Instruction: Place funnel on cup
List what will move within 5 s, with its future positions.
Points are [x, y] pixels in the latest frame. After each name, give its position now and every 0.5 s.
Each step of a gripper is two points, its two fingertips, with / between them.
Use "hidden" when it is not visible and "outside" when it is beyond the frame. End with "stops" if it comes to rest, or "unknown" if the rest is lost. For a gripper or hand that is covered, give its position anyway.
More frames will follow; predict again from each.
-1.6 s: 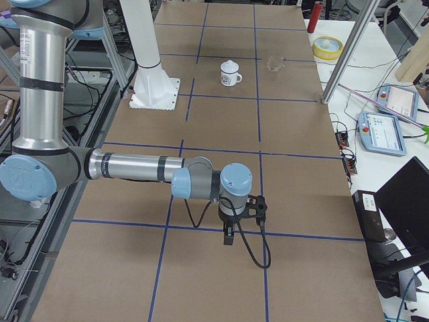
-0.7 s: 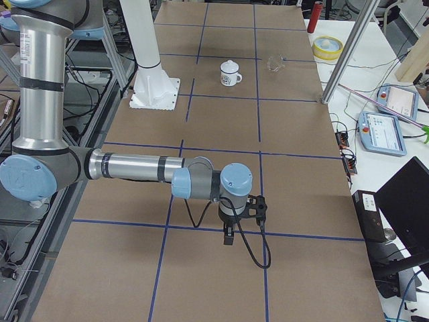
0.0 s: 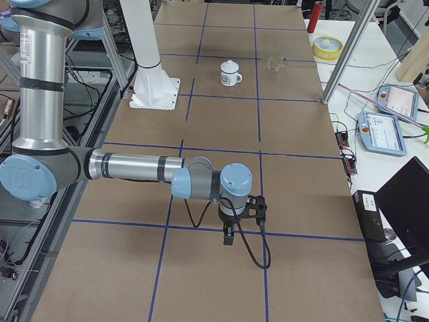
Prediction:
robot's left gripper: outside/[245, 0] outside [252, 5]/[251, 10] [247, 18]/[246, 24] [241, 33]/[241, 40] [232, 49]/[233, 57] [232, 57]/[232, 64] [230, 60]/[230, 67] [229, 62]/[229, 67] [229, 63]/[229, 66] [229, 58]/[229, 61]

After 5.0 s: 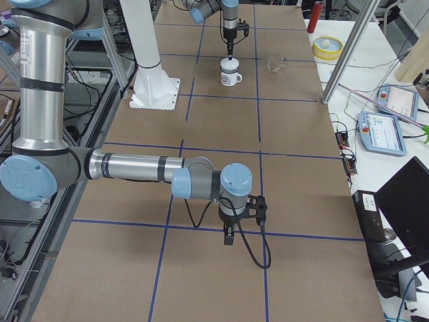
white cup lid: [229, 63] [232, 54] [235, 47] [235, 52] [235, 56] [234, 58] stops
robot's left gripper: [229, 59]/[229, 62] [236, 46]/[235, 49] [234, 43]/[233, 46] [234, 48]/[233, 51] [235, 53]/[234, 56] [233, 56]/[232, 59] [232, 54]/[231, 60] [241, 47]/[241, 54] [252, 47]/[257, 52] [262, 56]/[273, 56] [267, 62]/[279, 59]

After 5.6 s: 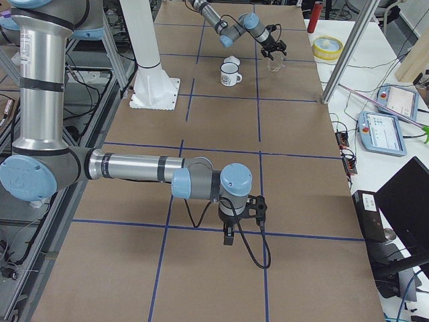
clear funnel: [276, 63] [275, 63] [275, 62] [273, 59] [269, 51] [265, 43] [252, 39] [243, 40] [235, 46] [231, 52] [229, 59]
robot's left gripper: [272, 62]/[284, 57] [274, 62]/[284, 58] [278, 62]/[283, 60] [282, 59]/[282, 59] [282, 51]/[282, 51] [271, 43]/[271, 43] [259, 38]/[259, 38] [243, 43]/[244, 43] [233, 51]/[233, 51] [229, 60]/[229, 60] [228, 64]/[228, 65]

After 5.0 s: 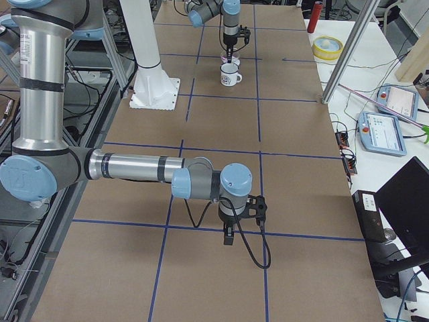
robot's left gripper: [228, 64]/[228, 65] [229, 66]/[228, 66] [229, 60]/[228, 68] [237, 49]/[235, 56] [255, 31]/[252, 38] [264, 7]/[260, 13] outside/[246, 0] outside outside/[235, 1] stops

